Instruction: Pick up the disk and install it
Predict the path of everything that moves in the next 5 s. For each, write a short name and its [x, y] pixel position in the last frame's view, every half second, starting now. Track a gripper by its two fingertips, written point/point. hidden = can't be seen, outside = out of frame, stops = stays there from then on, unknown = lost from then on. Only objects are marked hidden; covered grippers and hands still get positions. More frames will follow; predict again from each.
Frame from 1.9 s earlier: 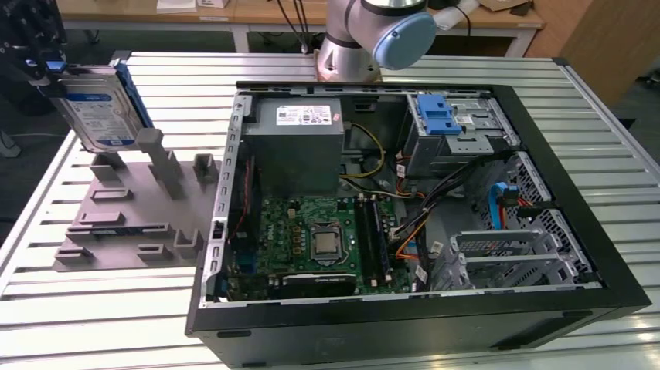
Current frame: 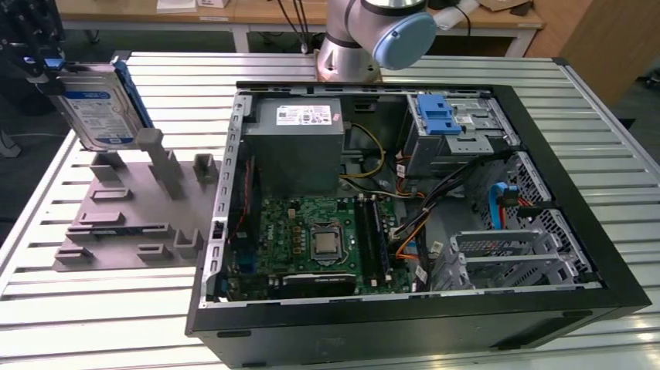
hard disk in blue caddy: [100, 106] [100, 105] [100, 105] [99, 104] [99, 104] [98, 103] [98, 102] [96, 98] [94, 95] [92, 91] [90, 86]
black robot gripper: [57, 92]/[63, 83] [57, 92]/[63, 83] [56, 91]/[63, 82] [56, 91]/[62, 81] [55, 90]/[62, 81] [55, 89]/[61, 80] [54, 88]/[60, 78] [52, 84]/[58, 75] [49, 80]/[55, 70] [46, 75]/[52, 66] [42, 70]/[48, 61]

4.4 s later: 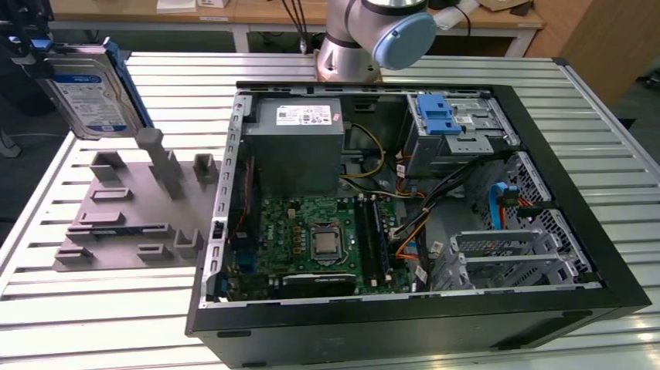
hard disk in blue caddy: [93, 91] [90, 87] [88, 83] [86, 79] [83, 75] [81, 71] [78, 66] [76, 62] [73, 57] [70, 51] [67, 47]
black robot gripper: [46, 76]/[53, 67] [43, 71]/[49, 62] [40, 66]/[46, 57] [37, 62]/[43, 52] [33, 57]/[39, 47] [29, 52]/[36, 42] [26, 47]/[32, 38] [23, 42]/[29, 33] [19, 36]/[25, 27] [14, 30]/[20, 21] [11, 25]/[17, 15]

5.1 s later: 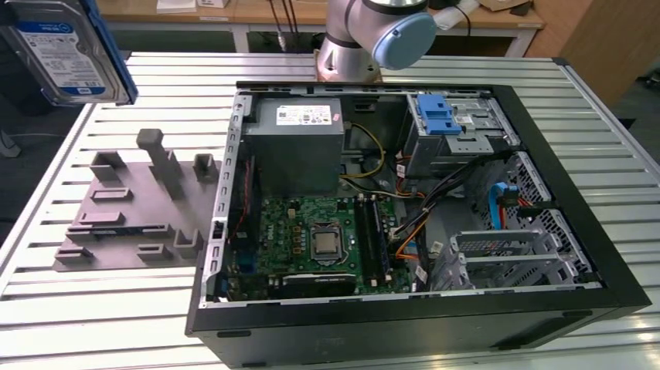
hard disk in blue caddy: [67, 46] [63, 41] [60, 36] [57, 29] [53, 22] [49, 16] [46, 10] [46, 9] [46, 9] [49, 8] [55, 8]
black robot gripper: [10, 24]/[16, 14] [6, 17]/[13, 8] [3, 11]/[9, 3] outside outside outside outside outside outside outside outside

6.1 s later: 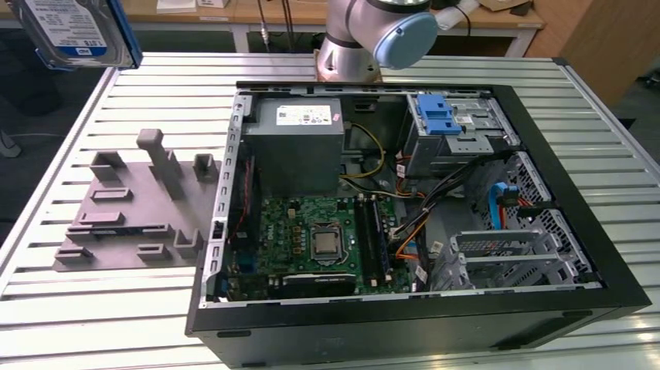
hard disk in blue caddy: [69, 8] [74, 9] [78, 10] [77, 12] [79, 13] [93, 13] [103, 14] [110, 14] [111, 17] [112, 20] [115, 23]

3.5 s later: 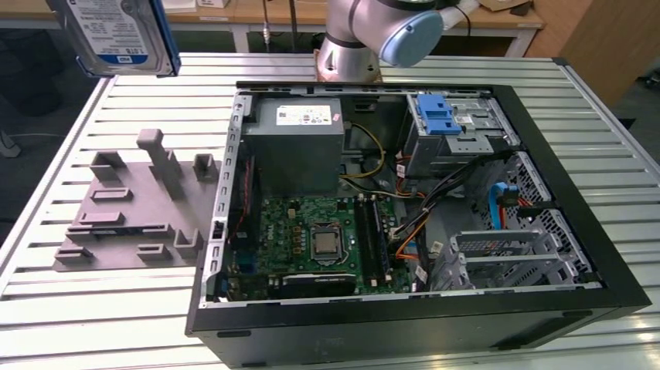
hard disk in blue caddy: [110, 14] [111, 17] [112, 20] [115, 23] [129, 23] [142, 23] [155, 23] [168, 23] [180, 23] [193, 23] [205, 23]

